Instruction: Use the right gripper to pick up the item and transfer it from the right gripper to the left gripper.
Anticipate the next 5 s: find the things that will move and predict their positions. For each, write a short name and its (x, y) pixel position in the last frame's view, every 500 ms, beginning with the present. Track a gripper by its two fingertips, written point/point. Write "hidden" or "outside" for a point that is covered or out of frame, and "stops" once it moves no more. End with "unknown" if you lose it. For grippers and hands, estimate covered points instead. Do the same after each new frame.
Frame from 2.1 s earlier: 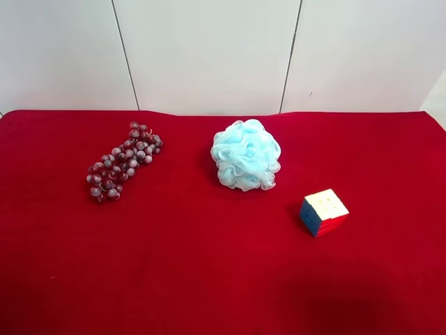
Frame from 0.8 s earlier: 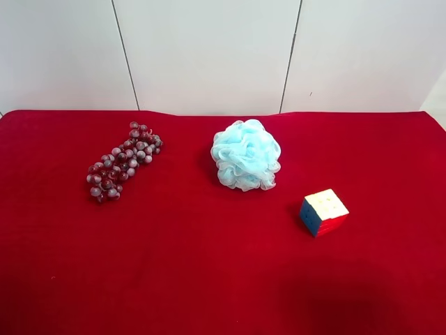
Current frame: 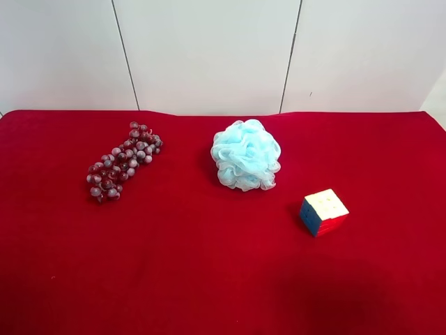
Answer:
Rubik's cube: (324, 212) (324, 212) (324, 212) (324, 212) (324, 212) (326, 212) (333, 207) (339, 198) (315, 190) (266, 205) (229, 192)
right gripper: outside (429, 178)/(445, 171) (377, 193)/(415, 182) (330, 208)/(385, 194) (317, 219)/(367, 206) (316, 225)/(355, 211) (322, 220)/(346, 205) (327, 210)/(351, 195) (304, 204)/(325, 185) (257, 224)/(273, 197) (221, 214)/(234, 183)

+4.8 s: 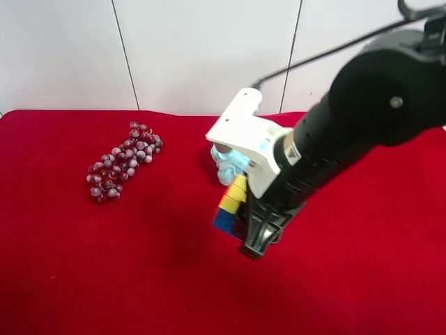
Rubik's cube: (242, 207) (214, 177) (199, 172) (181, 166) (162, 160) (155, 154) stops
left gripper: outside (33, 180)/(2, 202) (104, 161)/(63, 181) (159, 147)/(110, 165) (171, 145)/(123, 163) (176, 140)/(128, 156) (176, 140)/(132, 153) (173, 146)/(136, 153) (173, 150)/(139, 153) stops
right gripper: (236, 229)/(249, 199) (206, 199)/(219, 167) (191, 195)/(206, 162) (174, 191)/(192, 156) (155, 187)/(175, 151) (145, 179)/(168, 145) (138, 179)/(167, 138) (132, 184)/(171, 131) (133, 197)/(178, 129) (186, 200)/(227, 130) (280, 244)/(318, 168)

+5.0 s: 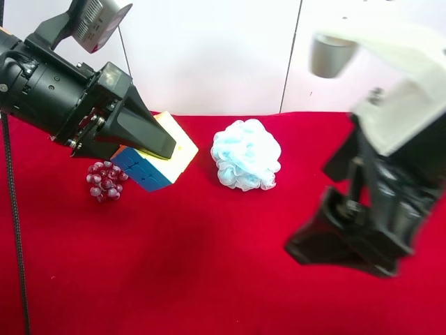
Rubik's cube: (155, 151) (155, 151) (155, 151) (155, 151) (155, 151) (155, 149) (152, 160) (150, 172) (183, 184) (186, 202) (185, 210)
left gripper: (173, 151)/(139, 152) (173, 151)/(139, 152) (173, 151)/(139, 152) (173, 151)/(139, 152) (173, 151)/(139, 152) (173, 150)/(139, 150) (168, 163)/(138, 160) (164, 178)/(137, 172) (194, 195)/(170, 186) (195, 218)/(175, 204) (196, 225)/(169, 207)
right gripper: (288, 248)/(326, 171) (395, 329)/(415, 245) (417, 333)/(429, 292) (424, 334)/(432, 311) outside outside outside outside outside outside outside

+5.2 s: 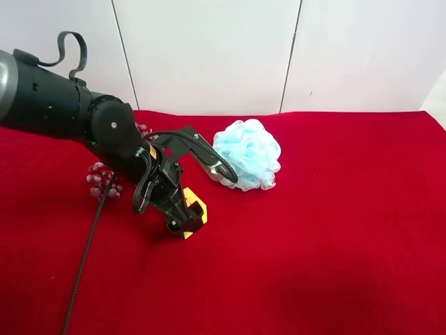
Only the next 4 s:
left gripper: (198, 226)/(167, 207) (148, 205)/(111, 165) (110, 188)/(68, 133) outside outside outside outside outside outside

